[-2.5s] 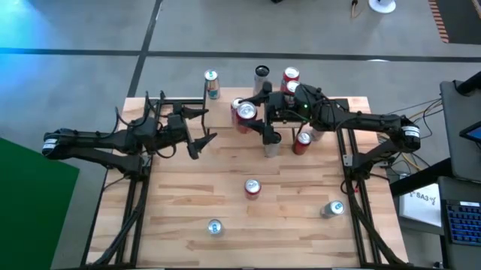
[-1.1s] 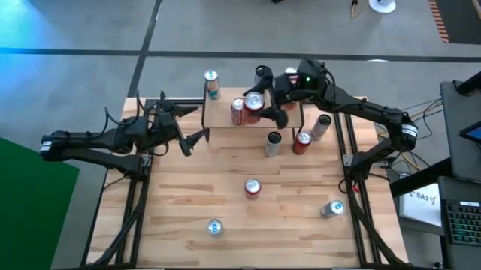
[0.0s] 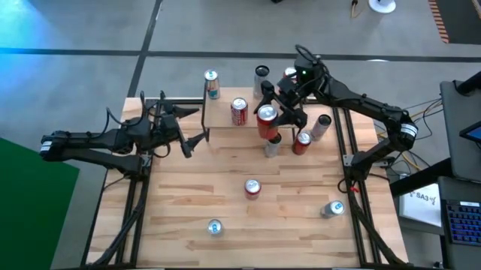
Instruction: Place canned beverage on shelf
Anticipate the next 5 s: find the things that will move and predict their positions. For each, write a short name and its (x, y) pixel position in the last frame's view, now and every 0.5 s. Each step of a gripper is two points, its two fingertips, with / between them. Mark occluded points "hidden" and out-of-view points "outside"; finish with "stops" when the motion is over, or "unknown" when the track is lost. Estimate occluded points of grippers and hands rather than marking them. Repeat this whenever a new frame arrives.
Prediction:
red soda can: (268, 122) (263, 132) (259, 142) (258, 146) (260, 146) (266, 146) (270, 143) (272, 141) (272, 138) (268, 129) (265, 118)
robot's left gripper: (200, 110)/(209, 131) (198, 114)/(207, 135) (191, 115)/(200, 136) (192, 114)/(201, 135) (197, 117)/(205, 138) (207, 114)/(216, 135) (225, 111)/(232, 125) (233, 107)/(234, 107) (237, 105)/(237, 105) (226, 101)/(226, 101) (216, 99)/(216, 99)
robot's right gripper: (268, 125)/(256, 113) (258, 133)/(250, 121) (255, 146)/(246, 133) (253, 151)/(245, 138) (257, 151)/(248, 138) (264, 152)/(255, 138) (268, 148)/(259, 134) (271, 147)/(262, 132) (272, 147)/(263, 133) (260, 131)/(257, 115) (255, 117)/(257, 103)

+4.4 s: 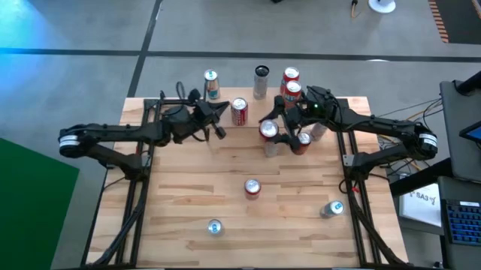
red soda can: (268, 131) (265, 120) (263, 112) stops
robot's left gripper: (229, 103)/(229, 103) (219, 99)/(219, 99) (213, 99)/(213, 99) (213, 99)/(213, 99) (218, 114)/(218, 114) (213, 114)/(213, 114) (213, 114)/(213, 114) (213, 114)/(213, 114) (213, 114)/(213, 114) (213, 112)/(213, 112) (222, 113)/(222, 113)
robot's right gripper: (264, 138)/(259, 122) (255, 120)/(256, 106) (256, 110)/(262, 97) (252, 109)/(259, 98) (252, 109)/(259, 97) (252, 109)/(259, 97) (252, 108)/(259, 97) (252, 109)/(259, 97) (254, 106)/(262, 93) (257, 102)/(264, 90) (251, 94)/(252, 92)

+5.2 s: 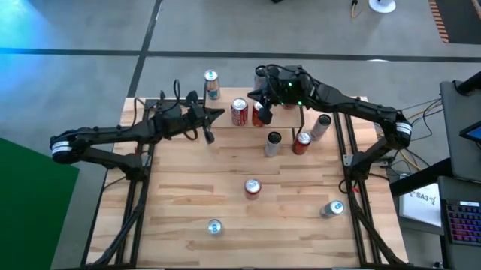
robot's left gripper: (224, 110)/(224, 110) (228, 103)/(228, 103) (229, 97)/(229, 97) (232, 96)/(232, 96) (233, 100)/(233, 100) (235, 103)/(235, 103) (234, 103)/(234, 103) (229, 99)/(229, 99) (232, 97)/(232, 97) stops
robot's right gripper: (248, 94)/(248, 94) (246, 95)/(246, 95) (242, 104)/(242, 104) (242, 104)/(242, 104) (243, 104)/(243, 104) (243, 104)/(243, 104) (241, 103)/(241, 103) (242, 100)/(242, 100) stops

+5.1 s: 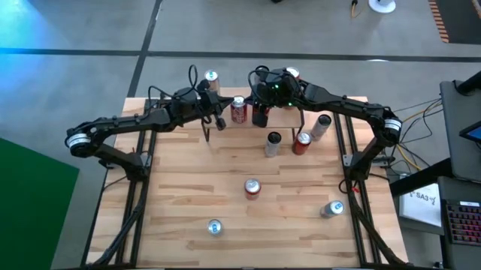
robot's left gripper: (234, 100)/(234, 100) (233, 101)/(233, 101) (234, 95)/(234, 95) (235, 96)/(235, 96) (234, 97)/(234, 97) (232, 92)/(232, 92) (231, 89)/(231, 89) (232, 93)/(232, 93) (232, 98)/(232, 98) (228, 100)/(228, 100) (227, 99)/(227, 99)

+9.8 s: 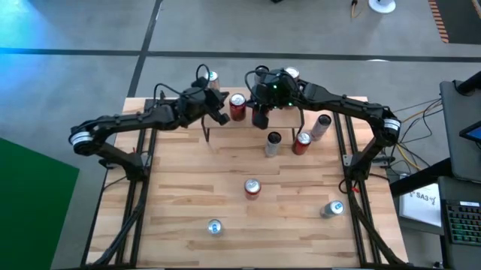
robot's left gripper: (228, 93)/(228, 93) (228, 97)/(228, 97) (223, 95)/(223, 95) (228, 94)/(228, 94) (229, 99)/(229, 99) (226, 94)/(226, 94) (228, 92)/(228, 92) (233, 110)/(233, 111) (231, 107)/(231, 107) (223, 97)/(223, 97) (232, 100)/(232, 100)
robot's right gripper: (245, 104)/(245, 104) (244, 103)/(244, 102) (244, 101)/(244, 100) (240, 99)/(240, 99) (240, 100)/(240, 99) (242, 98)/(242, 98) (243, 100)/(243, 100) (245, 90)/(245, 90) (242, 93)/(242, 93) (242, 96)/(242, 96) (248, 91)/(248, 91)

